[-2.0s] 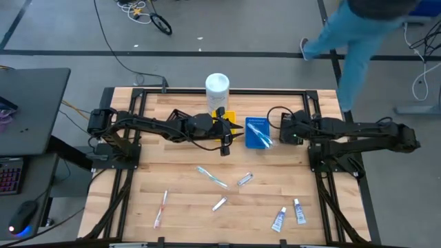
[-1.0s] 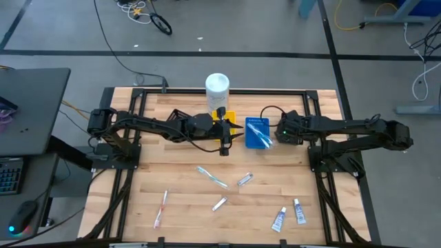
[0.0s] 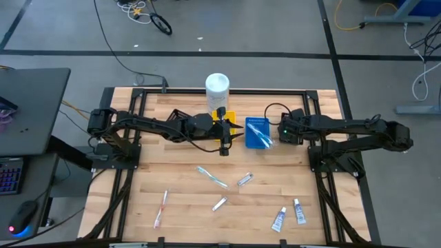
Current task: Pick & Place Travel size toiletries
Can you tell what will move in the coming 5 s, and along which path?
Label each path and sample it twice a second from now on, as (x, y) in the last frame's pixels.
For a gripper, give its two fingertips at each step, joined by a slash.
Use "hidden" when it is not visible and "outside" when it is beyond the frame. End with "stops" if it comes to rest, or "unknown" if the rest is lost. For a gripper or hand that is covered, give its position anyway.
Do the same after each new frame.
robot's right gripper: (293, 125)/(296, 124) (292, 125)/(295, 124) (291, 125)/(295, 124) (287, 124)/(291, 123) (270, 122)/(271, 121) (258, 127)/(258, 127) (256, 128)/(256, 128) (256, 152)/(256, 152) (261, 175)/(260, 173) (260, 175)/(259, 173) (262, 181)/(261, 179)

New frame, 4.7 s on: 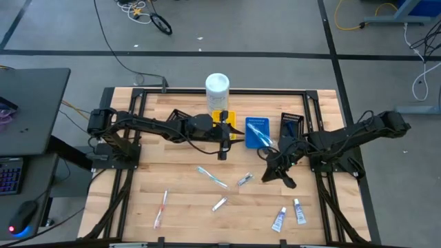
robot's right gripper: (263, 182)/(262, 180) (262, 181)/(261, 179) (262, 181)/(261, 179) (260, 181)/(259, 179) (271, 194)/(269, 192) (269, 193)/(267, 191) (264, 192)/(262, 189) (273, 208)/(270, 204) (283, 217)/(280, 213) (284, 220)/(281, 216) (278, 215)/(275, 211)

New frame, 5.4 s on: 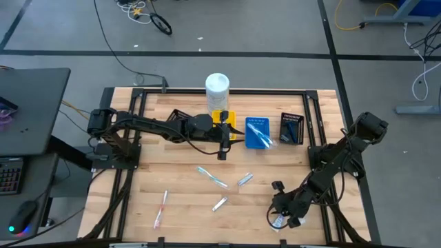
white and blue toothpaste tube: (278, 220) (278, 220) (278, 220) (278, 220) (278, 220) (275, 223) (259, 189) (250, 164) (245, 151) (241, 143) (241, 142)
robot's left gripper: (244, 135)/(244, 140) (244, 135)/(244, 140) (244, 135)/(244, 140) (244, 135)/(244, 140) (244, 135)/(244, 140) (245, 133)/(245, 139) (228, 135)/(229, 139) (230, 145)/(231, 149) (234, 143)/(235, 145) (236, 143)/(236, 145) (236, 138)/(237, 141)
robot's right gripper: (271, 214)/(270, 209) (271, 212)/(270, 208) (274, 214)/(272, 209) (284, 226)/(277, 215) (284, 222)/(278, 212) (279, 223)/(276, 217) (260, 200)/(260, 195) (246, 153)/(248, 148) (245, 149)/(247, 144) (243, 144)/(245, 139) (243, 143)/(245, 139)

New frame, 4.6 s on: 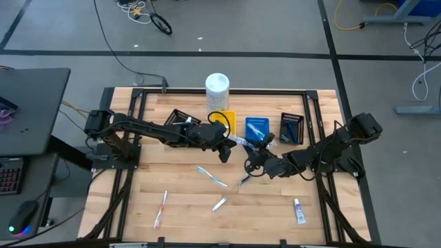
white and blue toothpaste tube: (240, 141) (242, 142) (242, 141) (241, 141) (235, 137) (210, 129) (185, 126) (183, 126) (180, 126) stops
robot's left gripper: (236, 144)/(236, 144) (235, 134)/(237, 138) (232, 136)/(235, 141) (235, 138)/(235, 139) (233, 137)/(233, 137) (201, 122)/(201, 122) (178, 127)/(178, 127) (173, 122)/(175, 123) (171, 113)/(176, 116) (186, 103)/(189, 104) (198, 97)/(200, 98)
robot's right gripper: (243, 143)/(245, 139) (243, 143)/(246, 139) (243, 143)/(246, 138) (243, 143)/(246, 138) (242, 145)/(245, 139) (243, 146)/(247, 139) (242, 150)/(245, 143) (240, 155)/(242, 148) (240, 156)/(242, 148) (240, 156)/(242, 148) (238, 163)/(239, 155)

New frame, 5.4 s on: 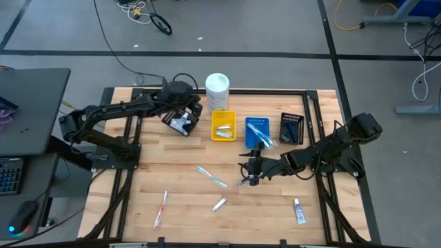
silver nail clipper: (245, 179) (245, 179) (245, 179) (245, 179) (245, 179) (245, 179) (245, 179) (242, 172) (233, 155) (227, 146) (226, 141)
robot's left gripper: (199, 98)/(201, 99) (211, 122)/(211, 124) (213, 147)/(213, 150) (214, 151)/(214, 154) (212, 142)/(213, 147) (213, 142)/(214, 147) (213, 143)/(214, 147) (213, 143)/(214, 147) (217, 142)/(217, 149) (222, 143)/(223, 151) (224, 144)/(224, 147)
robot's right gripper: (238, 163)/(239, 155) (237, 162)/(238, 154) (236, 158)/(238, 150) (236, 161)/(237, 153) (242, 170)/(242, 162) (248, 181)/(246, 174) (246, 182)/(245, 175) (244, 179)/(244, 177) (231, 153)/(231, 152) (229, 149)/(229, 147) (229, 148)/(229, 146)

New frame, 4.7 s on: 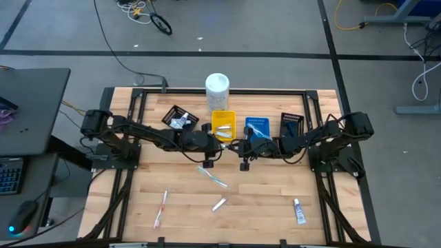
silver nail clipper: (227, 145) (225, 138) (224, 130) (224, 128) (224, 129) stops
robot's left gripper: (223, 144)/(223, 150) (224, 141)/(224, 144) (220, 129)/(221, 132) (219, 124)/(220, 128) (221, 122)/(224, 129) (220, 125)/(223, 132) (218, 143)/(220, 150) (221, 135)/(224, 140) stops
robot's right gripper: (229, 148)/(229, 146) (229, 147)/(230, 144) (240, 156)/(240, 153) (235, 161)/(236, 157) (235, 161)/(236, 158) (235, 161)/(235, 158) (234, 161)/(235, 158) (234, 161)/(235, 158) (234, 161)/(235, 158) (234, 161)/(235, 158) (234, 155)/(235, 152)

